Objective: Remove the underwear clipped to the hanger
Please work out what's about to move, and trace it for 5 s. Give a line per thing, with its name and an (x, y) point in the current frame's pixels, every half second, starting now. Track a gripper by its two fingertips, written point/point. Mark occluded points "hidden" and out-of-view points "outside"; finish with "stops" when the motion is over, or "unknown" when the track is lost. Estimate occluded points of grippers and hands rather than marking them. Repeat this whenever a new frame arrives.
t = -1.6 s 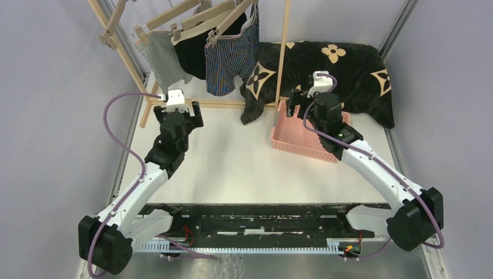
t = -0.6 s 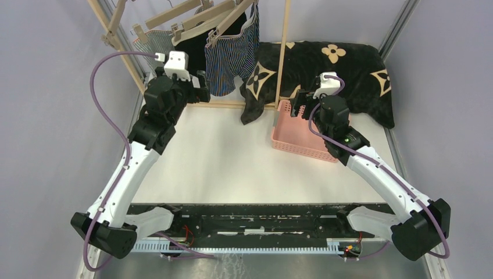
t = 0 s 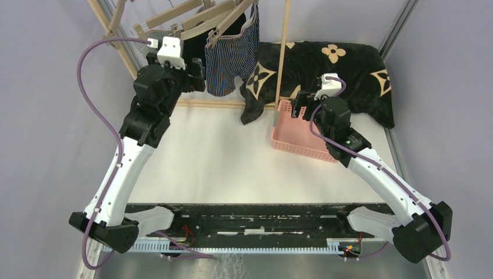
grey striped underwear: (166, 55) (166, 55) (166, 55) (166, 55) (166, 55) (166, 55) (166, 55) (167, 55) (173, 49) (178, 44) (177, 41)
robot's left gripper: (175, 64)/(202, 67) (131, 5)/(164, 7) (131, 40)/(157, 42) (121, 29)/(150, 32) (124, 11)/(151, 14) (130, 8)/(156, 13) (141, 11)/(163, 17) (151, 10)/(168, 15) (159, 17)/(167, 19) (165, 21)/(170, 23) (164, 22)/(166, 22)
robot's right gripper: (292, 100)/(315, 98) (293, 100)/(315, 98) (292, 101)/(314, 99) (288, 103)/(310, 100) (287, 104)/(308, 101) (285, 105)/(306, 102) (283, 105)/(304, 102) (282, 106)/(302, 102) stops

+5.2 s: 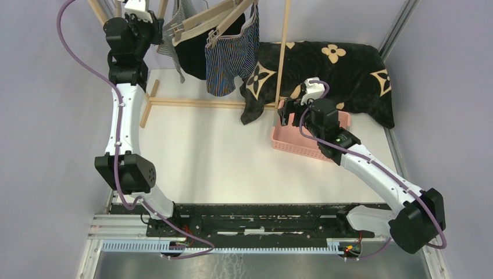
grey striped underwear: (174, 39) (173, 42) (163, 64) (165, 119) (190, 130) (216, 139) (230, 147) (231, 152) (235, 157) (231, 165) (227, 173)
wooden clip hanger: (162, 10) (156, 16) (150, 34) (153, 96) (179, 107) (206, 117) (220, 122) (222, 125) (223, 128) stops
robot's left gripper: (160, 18)/(162, 19) (155, 26)/(157, 26) (145, 51)/(147, 51) (151, 106)/(153, 106) (174, 134)/(176, 135) (199, 144)/(200, 144) (205, 137)/(206, 138) (206, 140)/(207, 141) (207, 145)/(208, 146) stops
robot's right gripper: (279, 110)/(299, 105) (278, 110)/(299, 106) (279, 110)/(300, 106) (277, 98)/(299, 94) (293, 97)/(314, 96) (270, 103)/(275, 93) (257, 107)/(252, 96) (251, 115)/(250, 99) (248, 114)/(249, 100) (249, 115)/(249, 100) (249, 107)/(249, 106)

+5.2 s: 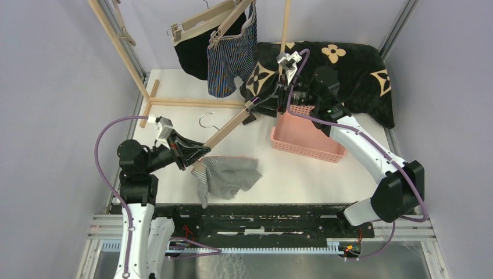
grey striped underwear: (226, 176) (220, 165) (221, 163) (228, 165) (230, 159) (231, 162) (233, 160) (235, 159) (238, 158) stops
wooden clip hanger: (223, 132) (218, 112) (222, 101) (231, 96) (235, 94) (239, 91) (239, 90) (241, 92) (243, 91) stops
robot's left gripper: (209, 145)/(209, 146) (205, 128)/(206, 129) (206, 116)/(206, 118) (219, 114)/(220, 115) (221, 114)/(222, 116) (227, 113)/(228, 114) (227, 112)/(227, 113) (221, 107)/(229, 120) (220, 114)/(230, 126) (226, 120)/(227, 121) (221, 111)/(229, 122)
robot's right gripper: (249, 110)/(249, 102) (243, 106)/(248, 91) (240, 97)/(242, 81) (234, 101)/(236, 83) (233, 98)/(235, 80) (231, 89)/(232, 82) (232, 88)/(232, 86) (233, 91)/(234, 90) (237, 91)/(238, 90) (237, 88)/(237, 87) (236, 87)/(237, 85)

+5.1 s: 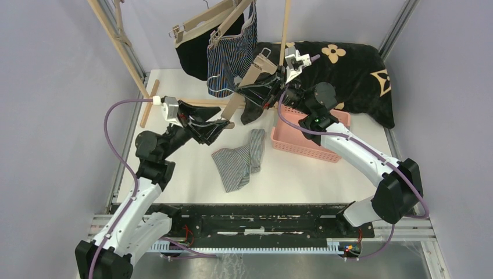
grey striped underwear: (240, 161) (240, 161) (240, 161) (240, 161) (240, 161) (240, 161) (239, 161) (239, 160) (238, 160) (244, 145) (264, 121)
wooden clip hanger: (243, 89) (243, 89) (242, 91) (224, 82) (196, 80) (161, 93) (143, 84) (148, 65) (154, 47) (154, 33) (150, 23)
robot's left gripper: (220, 108)/(229, 119) (228, 111)/(232, 118) (232, 117)/(232, 117) (227, 115)/(227, 115) (195, 106)/(195, 106) (164, 125)/(164, 125) (152, 113)/(152, 113) (162, 93)/(162, 93) (151, 78)/(151, 78) (155, 56)/(155, 56) (154, 49)/(154, 49)
robot's right gripper: (236, 87)/(236, 85) (235, 87)/(235, 85) (235, 89)/(235, 88) (234, 96)/(236, 84) (237, 119)/(247, 105) (244, 142)/(256, 129) (241, 160)/(250, 147) (240, 163)/(241, 161) (241, 161)/(241, 161) (249, 131)/(249, 131) (272, 113)/(272, 113)

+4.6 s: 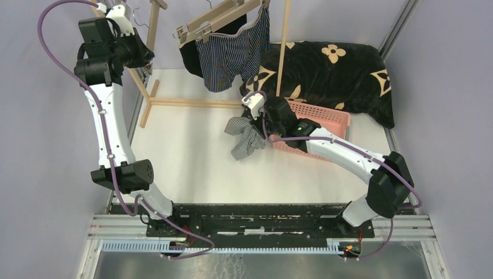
grey striped underwear: (247, 136) (270, 115) (295, 105) (296, 107) (297, 110) (299, 113) (300, 123) (301, 128) stops
wooden clip hanger: (152, 31) (149, 19) (146, 10) (146, 9) (146, 8) (144, 10) stops
robot's left gripper: (153, 54)/(153, 54) (151, 43)/(151, 43) (149, 30)/(149, 30) (149, 26)/(149, 26) (150, 27)/(150, 27) (138, 30)/(160, 26) (134, 26)/(157, 23) (123, 19)/(149, 17) (167, 5)/(192, 8) (194, 15)/(219, 18) (191, 18)/(216, 22)
robot's right gripper: (254, 125)/(254, 125) (284, 104)/(284, 104) (312, 95)/(312, 95) (313, 97)/(313, 97) (312, 99)/(312, 99) (316, 104)/(316, 104) (316, 111)/(316, 111) (304, 116)/(324, 113) (307, 108)/(326, 106) stops

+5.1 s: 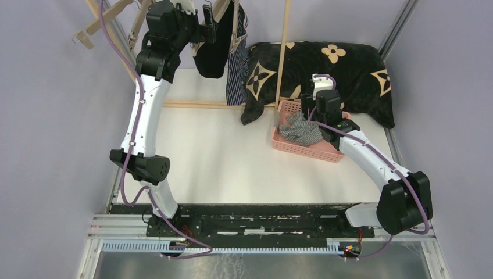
black underwear: (212, 42) (213, 36) (212, 30) (214, 26) (200, 46) (187, 88) (190, 126) (228, 148) (238, 152) (241, 152) (234, 162)
wooden clip hanger: (214, 13) (210, 11) (208, 10) (206, 9) (193, 30) (185, 70) (190, 112) (218, 133) (229, 138) (232, 135) (233, 134)
robot's left gripper: (191, 20)/(216, 24) (203, 25)/(206, 25) (204, 24)/(205, 24) (203, 20)/(204, 20) (191, 31)/(192, 31) (183, 83)/(184, 83) (186, 126)/(187, 127) (206, 148)/(207, 148) (217, 150)/(217, 151) (219, 148)/(220, 148) (221, 147)/(221, 147)
robot's right gripper: (306, 108)/(325, 106) (305, 109)/(324, 106) (304, 108)/(323, 106) (303, 109)/(321, 107) (302, 110)/(320, 107) (296, 111)/(315, 107) (277, 104)/(293, 98) (259, 111)/(265, 101) (261, 112)/(261, 99) (259, 112)/(258, 102) (257, 111)/(256, 104)

